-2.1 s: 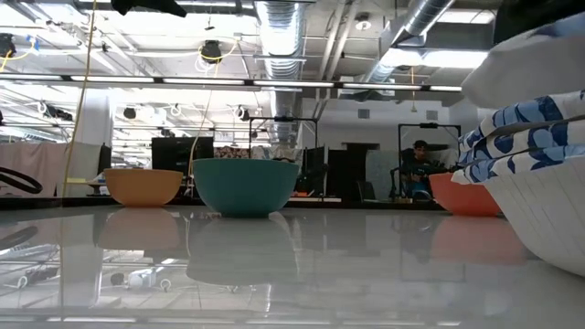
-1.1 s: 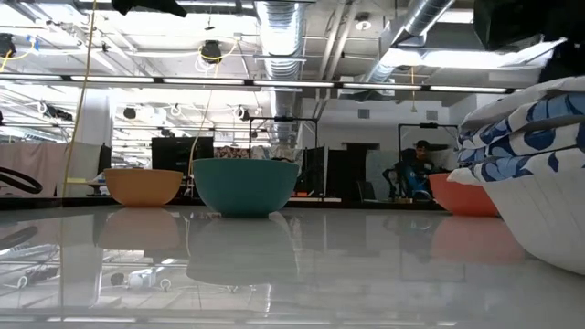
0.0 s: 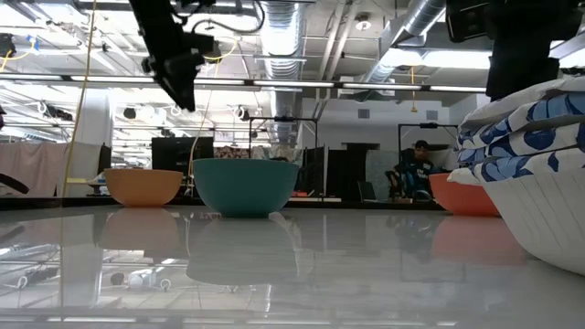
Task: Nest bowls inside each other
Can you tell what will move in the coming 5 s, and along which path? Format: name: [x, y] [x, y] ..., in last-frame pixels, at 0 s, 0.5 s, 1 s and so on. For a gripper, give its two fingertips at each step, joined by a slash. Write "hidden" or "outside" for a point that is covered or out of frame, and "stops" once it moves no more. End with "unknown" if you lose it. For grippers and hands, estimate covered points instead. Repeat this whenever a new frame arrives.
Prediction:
orange bowl: [144, 187] [144, 187] [144, 187] [144, 187] [168, 144] [192, 101] [222, 61] [278, 38] [319, 26] [300, 58] [297, 114]
robot's left gripper: [185, 109]/[192, 112] [171, 144]/[178, 147] [166, 164]/[172, 169] [150, 192]/[156, 198] [147, 193]/[147, 193] [176, 148]/[176, 148] [221, 53]/[221, 53] [264, 25]/[264, 25] [311, 15]/[311, 15] [264, 93]/[264, 93] [253, 138]/[253, 138]
robot's right gripper: [489, 122]/[491, 138] [488, 122]/[490, 138] [488, 122]/[490, 138] [490, 122]/[492, 138] [482, 123]/[484, 138] [469, 123]/[474, 137] [458, 127]/[465, 139] [452, 104]/[464, 118] [456, 58]/[465, 77] [406, 73]/[418, 90] [359, 90]/[371, 105]

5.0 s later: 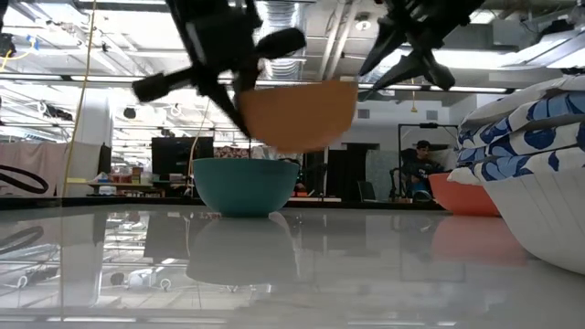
orange bowl: [297, 114] [308, 125] [318, 135] [329, 145] [344, 125] [359, 104] [384, 74] [446, 4] hidden [537, 46] [537, 62]
teal bowl: [246, 186] [242, 186] [238, 186] stops
robot's left gripper: [253, 138]/[253, 138] [266, 156]/[266, 156] [277, 158]/[277, 158] [288, 155]/[287, 155] [307, 144]/[288, 157] [304, 77]/[285, 97] outside outside outside outside outside
robot's right gripper: [359, 90]/[371, 105] [356, 120]/[370, 132] [356, 128]/[370, 137] [364, 155]/[369, 157] [371, 159]/[371, 159] [379, 163]/[379, 164] [398, 112]/[398, 112] [438, 33]/[438, 33] [534, 20]/[533, 22] outside outside

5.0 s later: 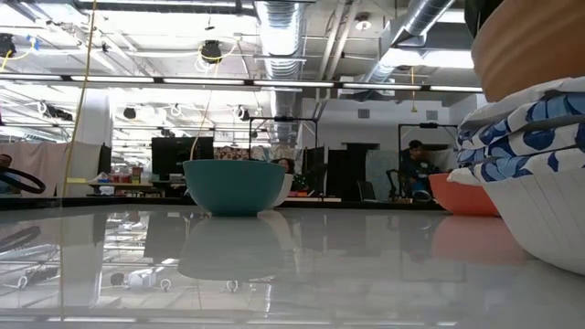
orange bowl: [537, 62] [539, 78] [547, 85] [548, 84] [548, 84] [548, 84] [548, 84] [548, 84] [548, 84] [541, 89] [507, 123]
pink bowl: hidden hidden hidden hidden hidden hidden hidden hidden hidden [34, 166] [128, 164]
white paper bowl: [536, 135] [533, 113] [532, 121] [533, 128] [533, 129] [533, 129] [533, 129] [533, 129] [533, 129] [527, 135] [498, 160]
stack of blue floral paper bowls: [536, 180] [533, 168] [532, 177] [533, 178] [533, 178] [533, 178] [533, 178] [533, 178] [533, 178] [526, 181] [495, 189]
robot's left gripper: outside outside outside outside [133, 30]/[119, 7] outside outside outside outside outside [85, 175]/[85, 175]
robot's right gripper: outside outside outside outside outside/[581, 165] outside/[570, 164] outside/[565, 165] outside/[565, 165] outside/[563, 165] [536, 146]/[524, 168] [440, 159]/[450, 174]

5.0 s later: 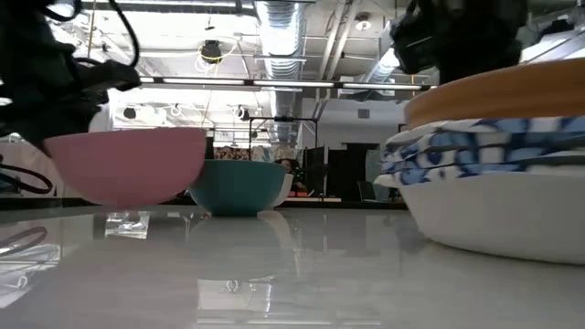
orange bowl: [507, 123] [510, 117] [513, 111] [514, 107] stops
pink bowl: [128, 164] [146, 153] [164, 142] [167, 146] [190, 166] [218, 171] [234, 170] [251, 154] [267, 144] [281, 143] [294, 143]
teal bowl: [235, 186] [238, 187] [242, 187] [243, 187] [248, 187] stops
robot's left gripper: [85, 175]/[85, 175] [121, 165]/[121, 165] [128, 161]/[128, 161] [127, 162]/[127, 162] [133, 201]/[133, 201] [170, 208]/[170, 208] [188, 197]/[188, 197] [206, 172]/[206, 172] [216, 161]/[216, 161] [210, 165]/[225, 156] [210, 126]/[239, 98]
robot's right gripper: [440, 159]/[450, 174] [459, 144]/[468, 167] [489, 139]/[490, 168] [473, 93]/[483, 129] [339, 83]/[367, 106] [304, 115]/[333, 135] [276, 139]/[307, 154] [295, 154]/[325, 161] [310, 158]/[316, 159] [314, 159]/[314, 159] [327, 165]/[327, 165]

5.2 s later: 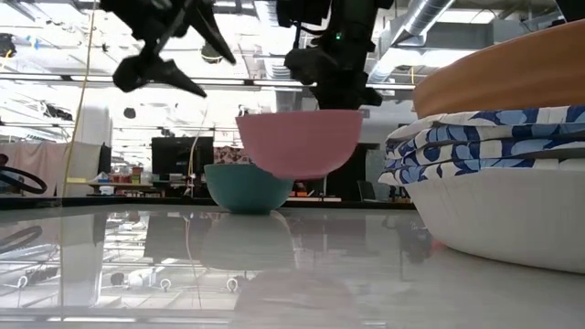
orange bowl: [514, 106] [514, 106] [514, 106] [514, 106] [514, 102] [514, 95] [513, 91] stops
pink bowl: [300, 143] [381, 110] [462, 77] [491, 58] [505, 53] [509, 57] [511, 60] stops
robot's left gripper: [210, 95]/[235, 64] [203, 76]/[225, 43] [200, 77]/[222, 43] [143, 72]/[164, 43] [134, 71]/[154, 44] [134, 72]/[154, 45] [133, 73]/[154, 46] [134, 82]/[156, 58] [176, 70]/[190, 42] [187, 100]/[195, 84] [189, 102]/[195, 83]
robot's right gripper: [327, 161]/[327, 161] [398, 135]/[398, 135] [478, 125]/[478, 125] [505, 101]/[505, 101] [529, 99]/[529, 99] outside [557, 147]/[557, 150] [551, 127]/[543, 146] [553, 120]/[538, 151] [509, 50]/[502, 93] outside

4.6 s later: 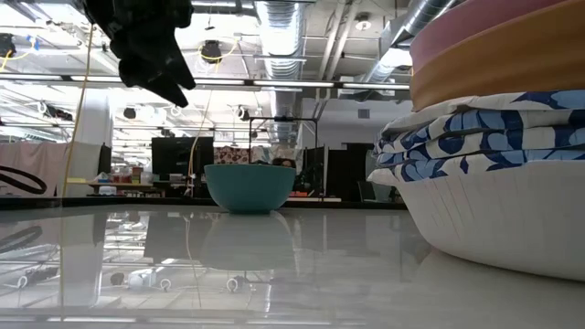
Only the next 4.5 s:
orange bowl: [511, 90] [511, 90] [511, 90] [507, 88] [502, 86] [496, 84] [486, 79] [478, 75] stops
pink bowl: [509, 62] [509, 62] [509, 62] [505, 61] [500, 59] [495, 57] [485, 52] [477, 48] stops
white paper bowl: [497, 148] [497, 148] [497, 148] [493, 147] [488, 146] [483, 144] [471, 136] [462, 130] stops
stack of blue floral paper bowls: [495, 189] [495, 189] [495, 189] [490, 189] [484, 189] [479, 188] [467, 184] [457, 180] stops
robot's right gripper: [511, 44]/[504, 85] outside outside outside outside outside outside [480, 109]/[480, 109] [466, 55]/[466, 56] [461, 80]/[461, 81]

